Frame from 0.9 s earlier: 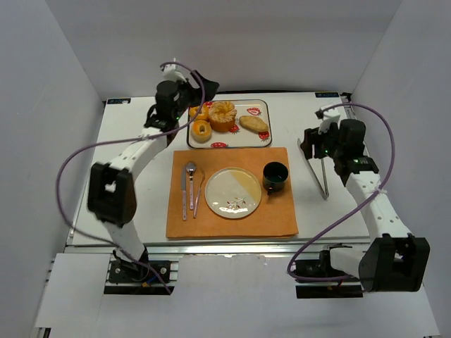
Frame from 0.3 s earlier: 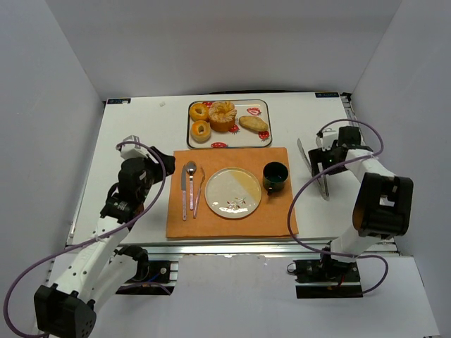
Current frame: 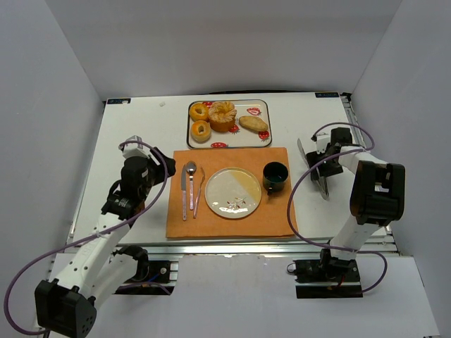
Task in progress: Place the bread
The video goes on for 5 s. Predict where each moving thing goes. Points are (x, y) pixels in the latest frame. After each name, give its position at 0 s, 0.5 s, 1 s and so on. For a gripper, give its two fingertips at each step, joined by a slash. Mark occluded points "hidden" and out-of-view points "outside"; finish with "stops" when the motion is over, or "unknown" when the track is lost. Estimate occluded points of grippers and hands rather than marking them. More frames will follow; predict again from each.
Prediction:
metal tongs: (316, 168) (315, 161) (280, 136) (245, 114) (243, 117) (242, 120) (245, 120) (252, 126) (254, 173) (260, 186) (253, 177)
large round bread: (222, 116) (222, 116) (222, 116) (222, 116) (222, 116) (222, 116) (224, 115) (229, 118) (226, 169) (229, 185) (230, 193)
robot's right gripper: (313, 179)/(327, 175) (318, 170)/(318, 170) (271, 122)/(276, 117) (251, 122)/(256, 116) (245, 128)/(249, 120) (245, 128)/(250, 120) (245, 128)/(248, 123) (258, 128)/(261, 124) (272, 178)/(273, 173) (276, 192)/(276, 185) (274, 192)/(274, 180)

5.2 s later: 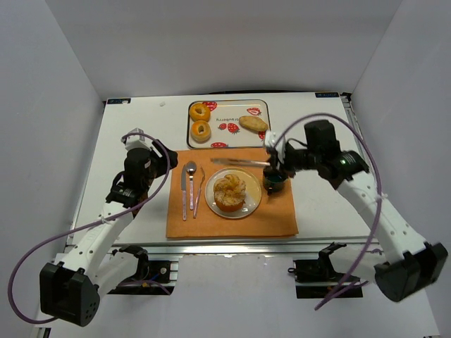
metal tongs: (245, 163) (231, 131) (228, 133) (227, 135) (240, 147) (264, 178) (266, 183) (265, 176) (273, 170) (307, 167) (325, 165)
golden bagel: (201, 130) (201, 130) (201, 131) (201, 131) (209, 145) (223, 184) stops
robot's left gripper: (162, 160)/(176, 153) (161, 158)/(174, 150) (159, 158)/(172, 150) (158, 159)/(170, 150) (158, 158)/(170, 150) (161, 154)/(174, 146) (164, 156)/(177, 149) (163, 156)/(176, 149) (166, 156)/(175, 151) (174, 156)/(179, 153) (188, 161)/(200, 158)
robot's right gripper: (264, 168)/(265, 162) (233, 135)/(239, 133) (231, 136)/(238, 137) (230, 141)/(234, 141) (246, 135)/(247, 135) (277, 185)/(278, 183) (279, 188)/(281, 182) (276, 185)/(279, 176) (278, 166)/(278, 165) (327, 168)/(329, 168) (320, 178)/(341, 177)

